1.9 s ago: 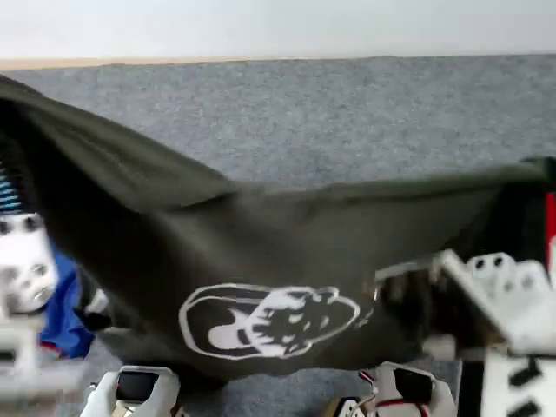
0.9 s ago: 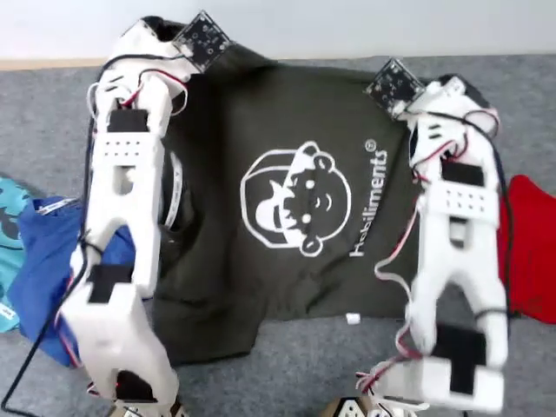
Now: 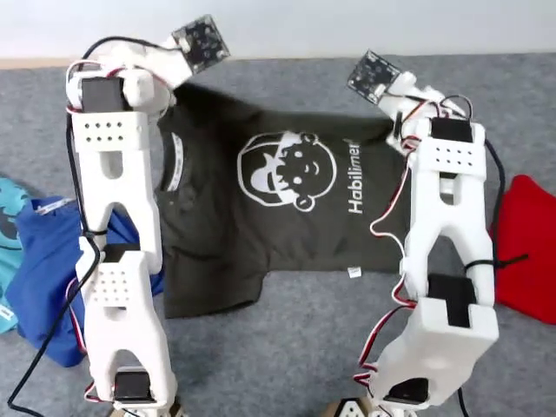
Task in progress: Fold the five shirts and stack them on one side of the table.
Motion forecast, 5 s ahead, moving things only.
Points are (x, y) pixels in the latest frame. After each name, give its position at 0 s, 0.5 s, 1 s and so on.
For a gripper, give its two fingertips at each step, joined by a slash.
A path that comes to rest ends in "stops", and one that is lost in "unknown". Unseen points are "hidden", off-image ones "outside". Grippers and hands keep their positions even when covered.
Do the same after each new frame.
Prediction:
dark olive green T-shirt: (278, 195) (280, 215) (280, 225) (280, 228) (280, 229) (280, 229) (280, 229) (280, 227) stops
left gripper: (161, 91)/(155, 89) (158, 154)/(153, 150) (160, 242)/(156, 236) (162, 294)/(160, 286) (163, 294)/(160, 278) (163, 261)/(154, 243) (169, 230)/(153, 219) (174, 222)/(160, 216) (175, 224)/(163, 219) (171, 222)/(159, 217) (158, 222)/(146, 217)
right gripper: (417, 136)/(422, 132) (415, 185)/(420, 181) (417, 218)/(421, 214) (419, 237)/(424, 232) (416, 250)/(422, 239) (422, 232)/(435, 215) (413, 212)/(430, 197) (404, 200)/(420, 190) (409, 190)/(424, 181) (420, 174)/(435, 166) (417, 166)/(433, 159)

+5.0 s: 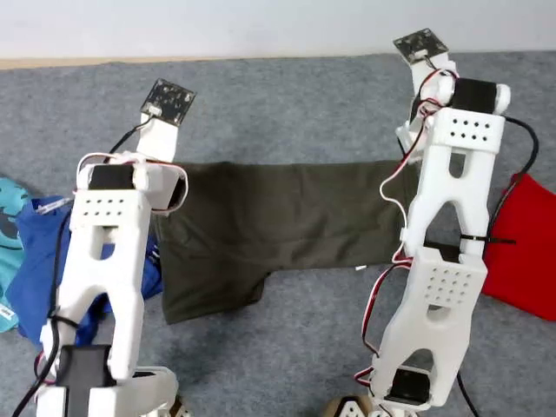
left gripper: (158, 222)/(146, 217) (156, 239)/(144, 235) (123, 263)/(111, 264) (109, 271)/(98, 273) (12, 280)/(4, 286) (62, 251)/(52, 255) (64, 247)/(54, 251) (33, 259)/(25, 266) (10, 262)/(2, 270) (55, 245)/(43, 250) (64, 262)/(53, 268)
right gripper: (417, 166)/(433, 159) (394, 172)/(409, 165) (407, 196)/(423, 190) (408, 215)/(424, 209) (413, 215)/(428, 208) (413, 215)/(428, 208) (413, 215)/(428, 208) (413, 215)/(428, 208) (413, 215)/(428, 208) (404, 224)/(419, 217) (349, 267)/(362, 256)

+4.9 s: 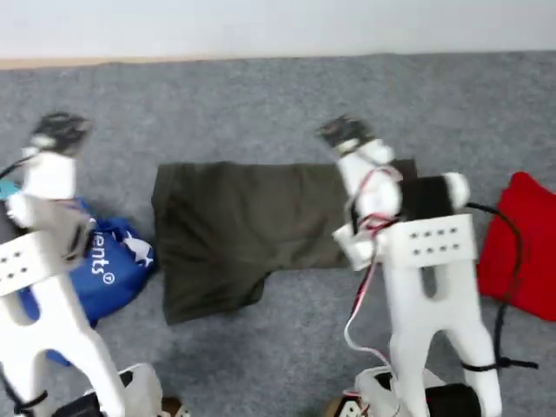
dark olive green T-shirt: (280, 224) (280, 224) (280, 224) (280, 224) (279, 225) (282, 222) (288, 217) stops
right gripper: (367, 260)/(381, 250) (275, 297)/(283, 278) (220, 319)/(223, 293) (218, 315)/(221, 294) (214, 301)/(216, 294) (217, 269)/(219, 264) (230, 236)/(233, 231) (239, 223)/(242, 218) (241, 218)/(245, 213) (242, 213)/(247, 208) (252, 210)/(259, 200)

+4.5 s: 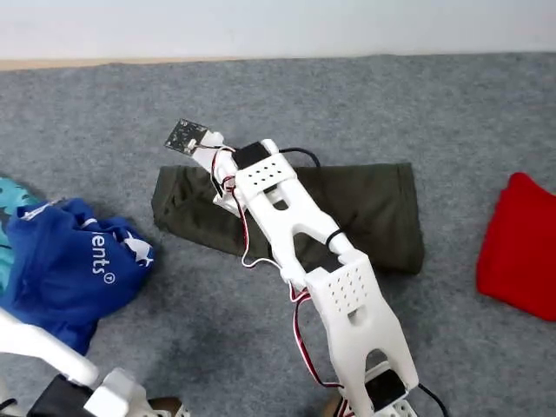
dark olive green T-shirt: (291, 215) (291, 216) (291, 216) (291, 216) (291, 216) (291, 216) (291, 216) (291, 216) (319, 216) (320, 214) (295, 212)
left gripper: outside outside outside outside outside outside outside outside (7, 291)/(0, 299) (12, 286)/(4, 294) (17, 283)/(7, 291)
right gripper: (242, 213)/(247, 208) (252, 210)/(259, 200) (261, 206)/(272, 193) (270, 203)/(284, 186) (346, 197)/(366, 189) (366, 202)/(383, 197) (371, 209)/(383, 206) (377, 216)/(383, 215) (420, 212)/(426, 211) (398, 193)/(405, 191) (311, 188)/(317, 185)

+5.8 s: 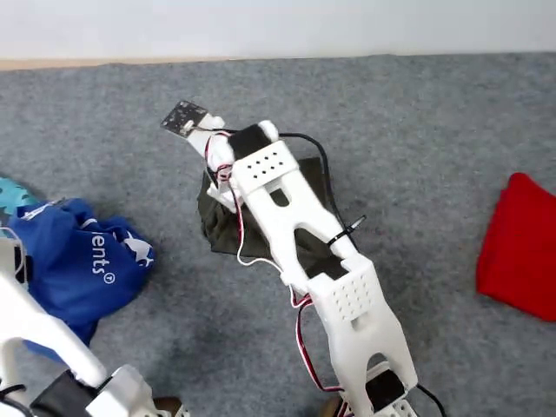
left gripper: (20, 285)/(10, 293) (25, 281)/(16, 289) (25, 281)/(16, 289) (25, 281)/(16, 289) (25, 281)/(16, 289) (25, 281)/(16, 289) (25, 281)/(16, 289) (25, 283)/(15, 290) (25, 288)/(15, 296) (29, 304)/(19, 311) (32, 314)/(22, 322)
right gripper: (234, 209)/(242, 201) (240, 190)/(252, 176) (293, 202)/(305, 191) (252, 214)/(264, 203) (259, 199)/(269, 189) (253, 231)/(262, 222) (237, 250)/(245, 240) (265, 209)/(275, 200) (297, 190)/(308, 183) (301, 202)/(323, 191) (291, 221)/(320, 205)

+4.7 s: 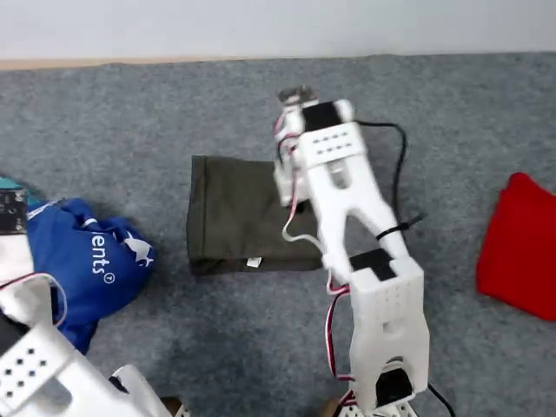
dark olive green T-shirt: (259, 215) (260, 215) (263, 216) (292, 204) (329, 193) (354, 188) (355, 189) (355, 189) (353, 189) (356, 188) (388, 185)
right gripper: (298, 214)/(328, 200) (286, 228)/(313, 210) (278, 240)/(301, 219) (324, 216)/(337, 206) (375, 198)/(382, 194) (406, 190)/(421, 186) (384, 180)/(407, 185) (355, 172)/(372, 184) (353, 176)/(364, 184) (358, 179)/(364, 182) (396, 175)/(402, 178)

